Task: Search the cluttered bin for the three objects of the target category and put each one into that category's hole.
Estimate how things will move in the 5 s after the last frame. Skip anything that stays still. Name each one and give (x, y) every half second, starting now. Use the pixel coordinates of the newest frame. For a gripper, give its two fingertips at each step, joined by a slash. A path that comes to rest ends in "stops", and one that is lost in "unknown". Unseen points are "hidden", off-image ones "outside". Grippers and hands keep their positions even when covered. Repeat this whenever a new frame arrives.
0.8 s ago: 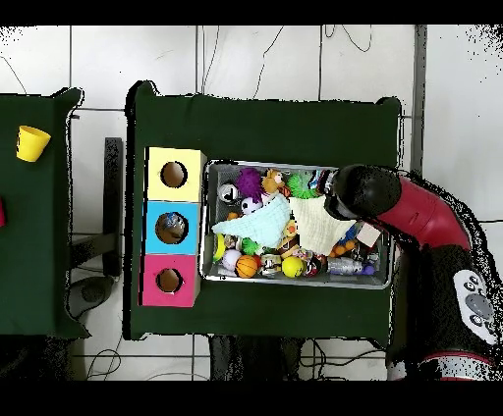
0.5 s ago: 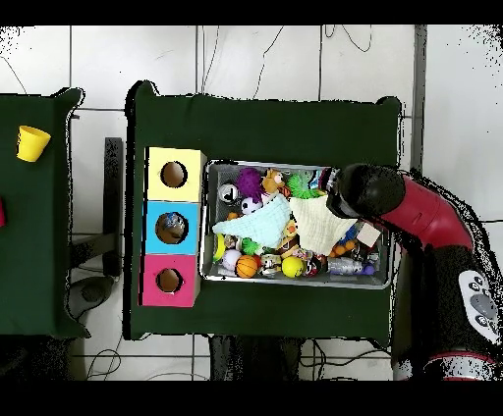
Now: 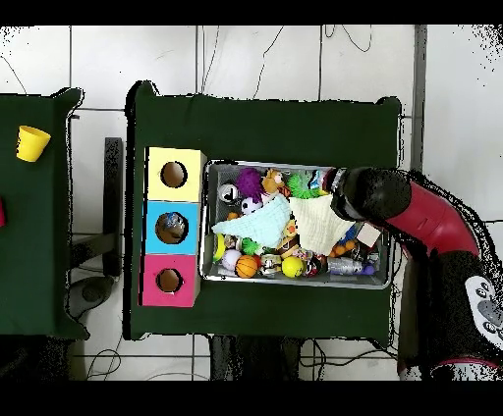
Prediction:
gripper: (334, 180)/(349, 185) (328, 183)/(343, 188) (313, 180)/(329, 184) (305, 171)/(321, 175) (303, 162)/(318, 165) (306, 159)/(322, 163) (303, 166)/(318, 170) (298, 174)/(313, 178) (296, 181)/(311, 184) (297, 182)/(311, 185) (302, 175)/(317, 178)

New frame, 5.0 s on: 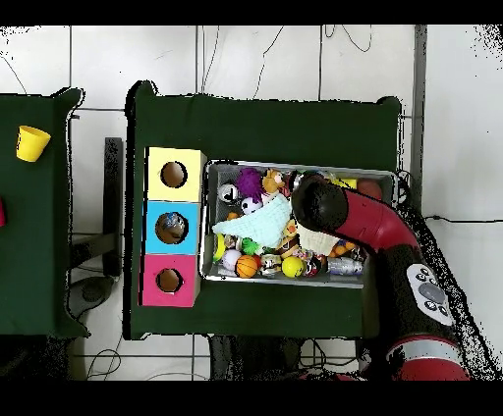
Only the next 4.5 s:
gripper: (302, 175)/(317, 178) (315, 172)/(315, 172) (316, 172)/(316, 172) (311, 167)/(326, 170) (311, 167)/(327, 169) (310, 173)/(325, 176) (305, 182)/(321, 185) (308, 183)/(324, 186) (320, 185)/(335, 188) (315, 191)/(331, 194)

